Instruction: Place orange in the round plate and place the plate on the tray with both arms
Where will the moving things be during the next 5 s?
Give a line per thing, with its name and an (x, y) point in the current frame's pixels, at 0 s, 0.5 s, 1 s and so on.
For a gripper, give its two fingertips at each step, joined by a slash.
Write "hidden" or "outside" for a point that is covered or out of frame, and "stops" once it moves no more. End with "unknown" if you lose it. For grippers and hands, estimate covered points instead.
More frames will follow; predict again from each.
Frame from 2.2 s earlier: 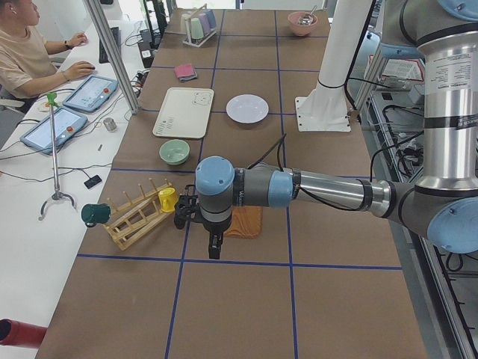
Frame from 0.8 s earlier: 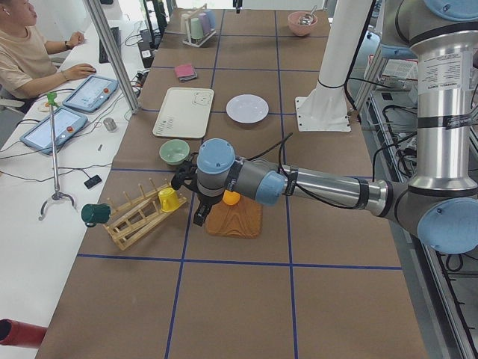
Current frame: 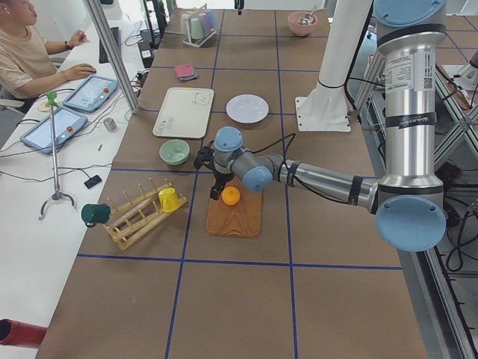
orange: (231, 196) (231, 196) (231, 196) (231, 195) (232, 189) (234, 155) (236, 127) (239, 111) stops
robot's left gripper: (217, 198)/(227, 180) (227, 198)/(236, 181) (229, 202)/(237, 186) (226, 204)/(235, 188) (227, 198)/(235, 185) (228, 167)/(233, 154) (238, 128)/(240, 117) (240, 113)/(241, 104) (242, 115)/(242, 105) (243, 114)/(245, 102) (226, 124)/(231, 112)

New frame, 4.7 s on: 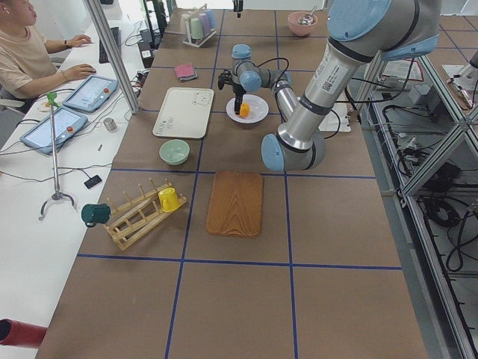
robot's left gripper: (237, 115)/(241, 103) (213, 141)/(222, 129) (197, 186)/(211, 171) (200, 239)/(211, 215) (208, 251)/(215, 223) (210, 253)/(216, 225) stops
robot's right gripper: (241, 18)/(237, 12) (236, 21)/(233, 17) (234, 32)/(233, 29) (234, 46)/(236, 45) (243, 63)/(247, 62) (252, 82)/(258, 83) (252, 93)/(258, 93) (251, 100)/(257, 100) (252, 103)/(255, 102) (250, 100)/(251, 100) (245, 92)/(245, 93)

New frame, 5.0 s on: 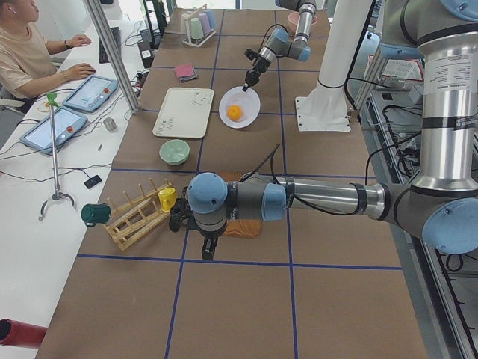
orange: (235, 113) (229, 104) (206, 104) (181, 105) (176, 105) (183, 104) (187, 103) (187, 103) (184, 103) stops
white round plate: (240, 107) (234, 98) (212, 100) (187, 102) (179, 105) (181, 107) stops
robot's left gripper: (211, 253)/(218, 225) (211, 252)/(217, 225) (210, 252)/(217, 224) (210, 251)/(217, 223) (210, 251)/(217, 223) (210, 252)/(217, 224) (212, 256)/(217, 228) (216, 265)/(218, 237) (220, 268)/(221, 240) (224, 270)/(225, 242) (226, 271)/(226, 243)
robot's right gripper: (245, 92)/(245, 92) (241, 84)/(241, 84) (222, 85)/(222, 86) (196, 92)/(196, 92) (191, 93)/(193, 95) (202, 89)/(210, 90) (207, 64)/(212, 59) (209, 36)/(211, 31) (224, 17)/(221, 10) (243, 10)/(237, 3) (250, 7)/(246, 2)

